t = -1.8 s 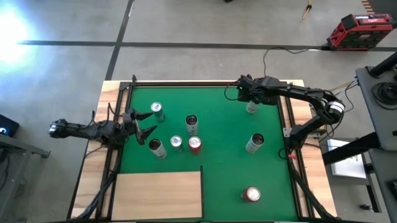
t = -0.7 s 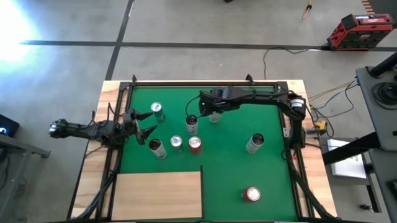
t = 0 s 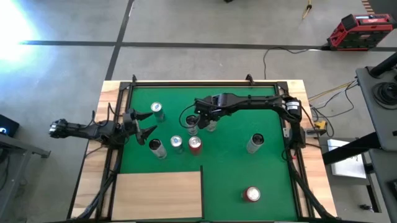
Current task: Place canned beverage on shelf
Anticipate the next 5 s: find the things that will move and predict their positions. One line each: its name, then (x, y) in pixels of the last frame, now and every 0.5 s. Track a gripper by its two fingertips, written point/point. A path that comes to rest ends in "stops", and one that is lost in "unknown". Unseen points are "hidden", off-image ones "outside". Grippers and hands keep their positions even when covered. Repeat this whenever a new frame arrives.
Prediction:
silver can with black lid: (254, 143) (254, 143) (254, 143) (254, 143) (254, 143) hidden hidden hidden hidden hidden (214, 139)
robot's right gripper: (204, 116)/(213, 112) (202, 117)/(212, 112) (202, 120)/(214, 114) (222, 128)/(236, 123) (247, 134)/(262, 135) (251, 141)/(266, 143) (248, 141)/(262, 142) (248, 141)/(259, 142) (237, 137)/(246, 138) (222, 134)/(232, 133) (209, 135)/(220, 133)

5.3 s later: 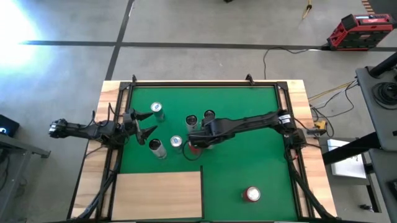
robot's right gripper: (205, 135)/(215, 133) (204, 136)/(215, 134) (203, 137)/(216, 133) (204, 137)/(219, 133) (220, 144)/(236, 140) (235, 166)/(252, 165) (250, 195)/(269, 195) (248, 198)/(266, 198) (246, 197)/(263, 198) (245, 195)/(259, 197) (233, 163)/(246, 166)

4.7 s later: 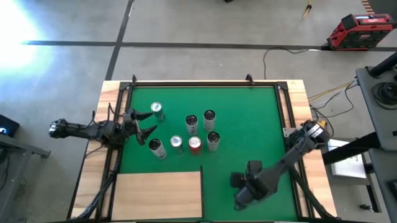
red soda can: hidden hidden (231, 121) (228, 118) stops
robot's right gripper: (243, 183)/(257, 186) (230, 152)/(243, 154) (226, 126)/(239, 128) (221, 110)/(233, 113) (218, 110)/(229, 112) (217, 111)/(231, 112) (221, 109)/(235, 108) (236, 111)/(245, 109) (242, 115)/(245, 111) (249, 119)/(249, 114) (251, 122)/(250, 116)

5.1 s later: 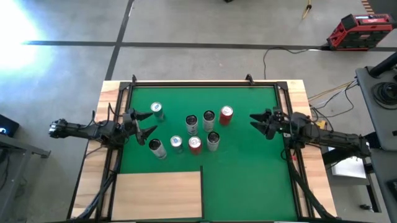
robot's left gripper: (153, 114)/(157, 126) (153, 114)/(157, 126) (153, 114)/(157, 126) (149, 110)/(155, 117) (147, 105)/(153, 109) (147, 102)/(159, 104) (145, 108)/(160, 105) (151, 111)/(164, 106) (152, 112)/(165, 107) (152, 112)/(165, 107) (156, 113)/(167, 109)

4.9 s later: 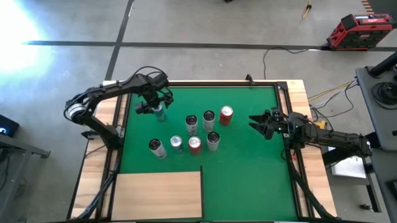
slim shiny silver can: (159, 111) (154, 110) (145, 122) (135, 144) (126, 161) hidden hidden hidden hidden hidden hidden
robot's left gripper: (155, 113)/(167, 108) (154, 114)/(162, 111) (137, 116)/(145, 112) (128, 137)/(137, 134) (120, 167)/(130, 165) (116, 189)/(127, 188) (112, 204)/(123, 203) (117, 208)/(127, 209) (120, 203)/(130, 206) (122, 204)/(129, 211) (118, 206)/(125, 214)

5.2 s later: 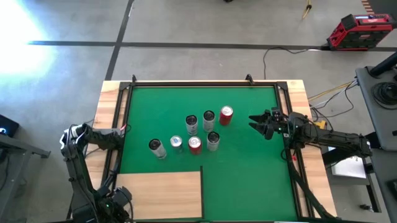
robot's left gripper: (117, 207)/(123, 216) (116, 210)/(122, 219) (116, 210)/(122, 219) (115, 210)/(123, 219) (115, 209)/(123, 218) (115, 208)/(125, 217) (113, 208)/(123, 217) (113, 203)/(123, 212) (129, 188)/(138, 199) (144, 156)/(154, 164) (149, 142)/(160, 149)

